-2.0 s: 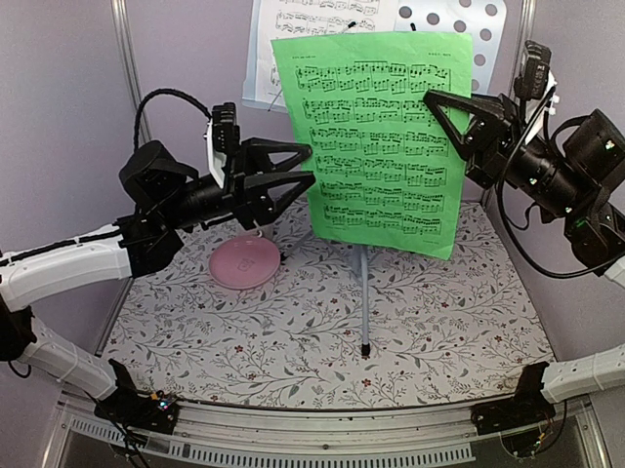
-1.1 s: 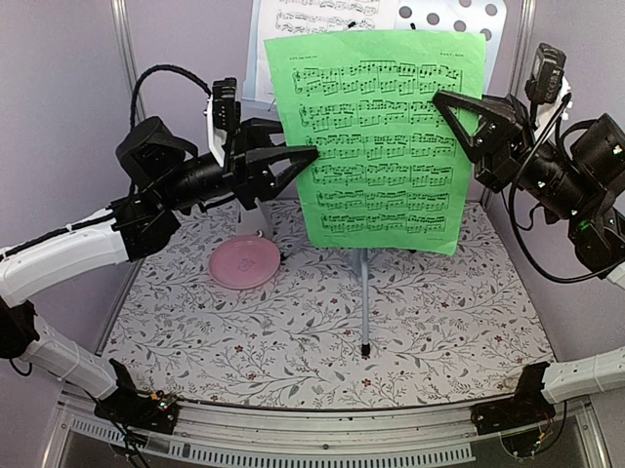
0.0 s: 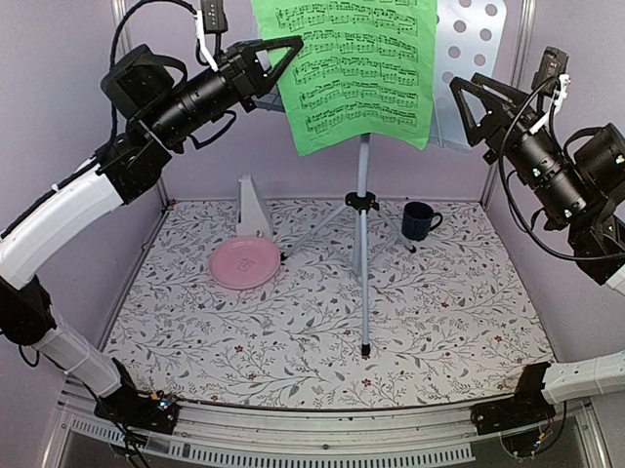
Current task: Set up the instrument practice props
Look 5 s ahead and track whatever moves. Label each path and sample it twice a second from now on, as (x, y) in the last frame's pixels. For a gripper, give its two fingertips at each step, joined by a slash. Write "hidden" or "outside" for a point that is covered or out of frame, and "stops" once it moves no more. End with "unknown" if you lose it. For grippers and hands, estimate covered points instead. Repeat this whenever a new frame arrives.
green sheet music: (352, 49) (334, 36) (331, 30) (327, 27) (327, 25) (337, 32) (336, 29) (332, 25) (351, 30) (371, 36) (391, 42)
robot's left gripper: (299, 41)/(299, 41) (282, 23)/(282, 23) (279, 18)/(279, 18) (277, 17)/(277, 17) (276, 13)/(276, 13) (285, 16)/(285, 16) (280, 12)/(280, 12) (276, 11)/(276, 11) (276, 10)/(276, 10) outside (346, 18)/(346, 18)
robot's right gripper: (454, 81)/(473, 78) (430, 82)/(450, 80) (420, 67)/(436, 65) (417, 63)/(426, 63) (424, 61)/(424, 61) (426, 62)/(426, 62) (416, 63)/(429, 63) (420, 64)/(421, 64) (422, 66)/(423, 66) (420, 66)/(421, 66) (417, 66)/(418, 66)

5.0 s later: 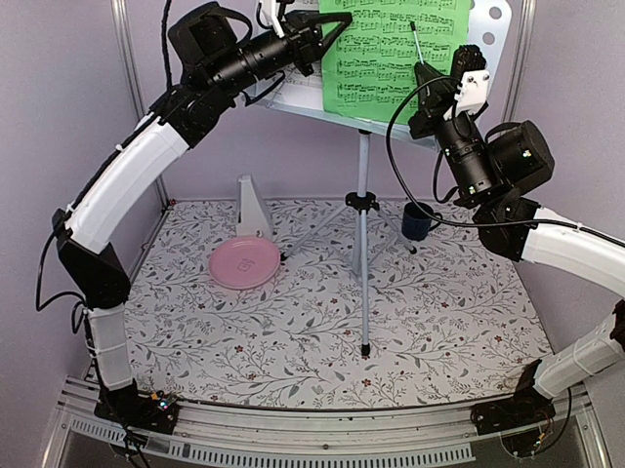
green sheet music: (393, 43) (412, 52) (421, 44) (425, 44) (428, 47) (434, 56) (444, 69) (442, 72) (445, 71) (450, 69) (452, 66)
robot's left gripper: (349, 19)/(349, 19) (371, 28)/(371, 28) (381, 27)/(381, 27) (387, 29)/(387, 29) (384, 34)/(393, 42) (356, 18)/(380, 36) (349, 26)/(375, 45) (344, 41)/(368, 58) (349, 76)/(370, 89) (353, 76)/(373, 87) (358, 77)/(376, 87)
robot's right gripper: (417, 66)/(418, 66) (416, 66)/(417, 66) (415, 66)/(416, 66) (415, 66)/(416, 66) (415, 66)/(416, 66) (415, 67)/(419, 66) (406, 78)/(420, 76) (407, 79)/(420, 77) (421, 58)/(439, 56) (438, 42)/(460, 41) (458, 30)/(483, 32)

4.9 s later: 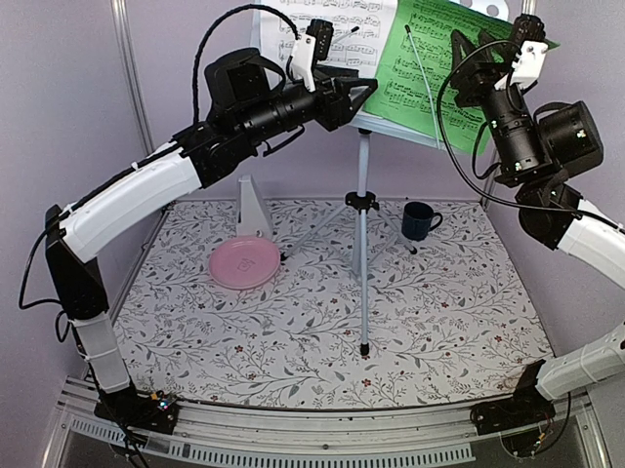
green sheet music: (451, 66) (454, 62) (455, 60) (456, 57) (457, 54) (457, 54) (458, 57) (459, 62) (458, 63) (457, 58) (456, 56)
robot's left gripper: (357, 75)/(375, 85) (362, 85)/(379, 95) (366, 76)/(380, 84) (374, 80)/(385, 86) (381, 76)/(388, 80) (383, 81)/(392, 85) (372, 87)/(384, 92) (385, 85)/(401, 94) (415, 95)/(434, 105) (417, 80)/(436, 89) (423, 75)/(437, 83)
robot's right gripper: (455, 33)/(480, 34) (468, 27)/(493, 30) (470, 29)/(495, 33) (476, 28)/(501, 33) (474, 27)/(499, 32) (464, 33)/(487, 36) (476, 29)/(501, 33) (512, 27)/(536, 34) (515, 33)/(538, 39) (519, 23)/(540, 27) (503, 26)/(523, 29)

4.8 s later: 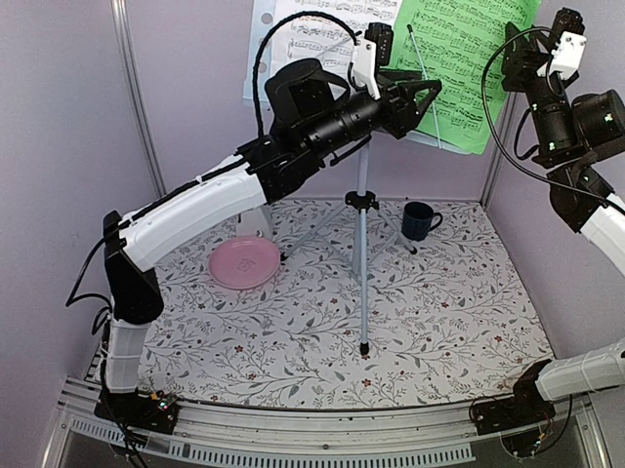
robot's left gripper: (421, 77)/(439, 86) (424, 75)/(438, 82) (419, 80)/(436, 88) (429, 82)/(437, 86) (431, 82)/(438, 87) (427, 91)/(448, 106) (379, 91)/(415, 117) (295, 148)/(324, 164) (270, 205)/(293, 213) (287, 240)/(304, 248) (293, 228)/(306, 236)
robot's right gripper: (508, 25)/(529, 29) (501, 24)/(521, 27) (501, 24)/(520, 27) (495, 26)/(513, 28) (490, 23)/(507, 25) (488, 20)/(511, 24) (506, 23)/(550, 34) (494, 88)/(529, 82) (468, 171)/(497, 158) (418, 261)/(442, 255) (378, 292)/(402, 285)

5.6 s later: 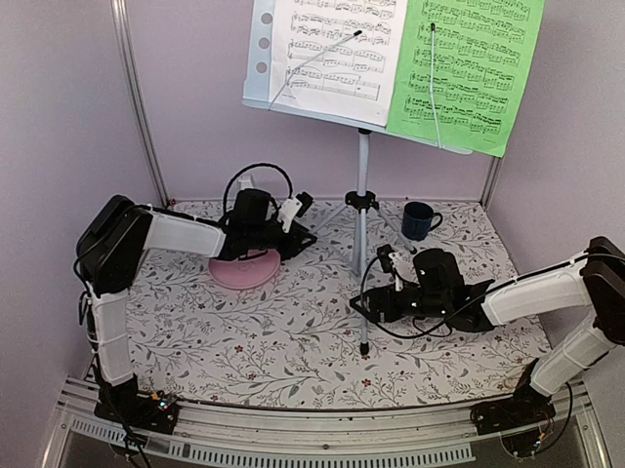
green sheet music: (466, 60) (463, 56) (459, 51) (453, 47) (441, 42) stops
light blue music stand: (365, 161) (366, 157) (366, 151) (364, 145) (359, 138) stops
robot's left gripper: (307, 232)/(314, 240) (308, 230)/(314, 236) (308, 227)/(313, 231) (306, 220)/(311, 224) (304, 210)/(308, 214) (285, 203)/(302, 215) (231, 180)/(260, 186) (236, 186)/(263, 193) (228, 170)/(239, 184) (247, 175)/(250, 192) (252, 182)/(253, 193)
robot's right gripper: (351, 303)/(371, 297) (358, 296)/(367, 295) (364, 287)/(368, 287) (367, 275)/(371, 274) (365, 261)/(369, 260) (360, 260)/(370, 258) (356, 238)/(385, 229) (363, 244)/(392, 235) stops

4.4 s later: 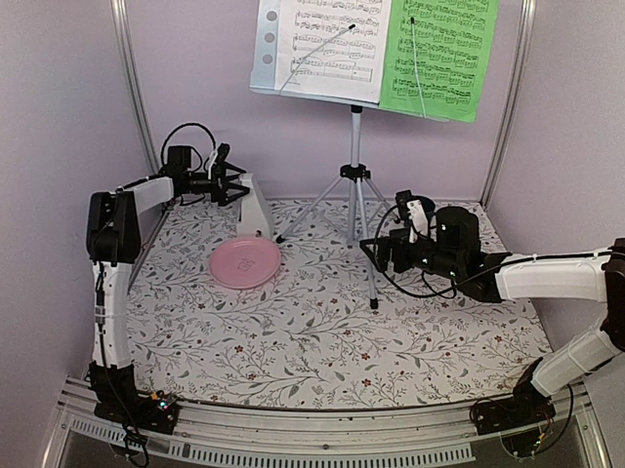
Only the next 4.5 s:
white metronome: (254, 209) (254, 209) (247, 206) (244, 189) (271, 217) (293, 274) (305, 281) (308, 282) stops
robot's left gripper: (246, 175)/(249, 192) (252, 182)/(253, 194) (246, 182)/(249, 191) (229, 143)/(237, 152) (273, 179)/(285, 191) (289, 236)/(306, 247) (300, 241)/(319, 248) (294, 222)/(330, 241) (250, 243)/(263, 248) (276, 281)/(282, 285)
robot's right gripper: (362, 244)/(390, 234) (362, 244)/(390, 234) (362, 244)/(390, 234) (362, 241)/(391, 231) (360, 236)/(389, 226) (359, 237)/(387, 227) (356, 242)/(383, 231) (356, 243)/(382, 232) (347, 246)/(371, 236) (342, 247)/(365, 241)

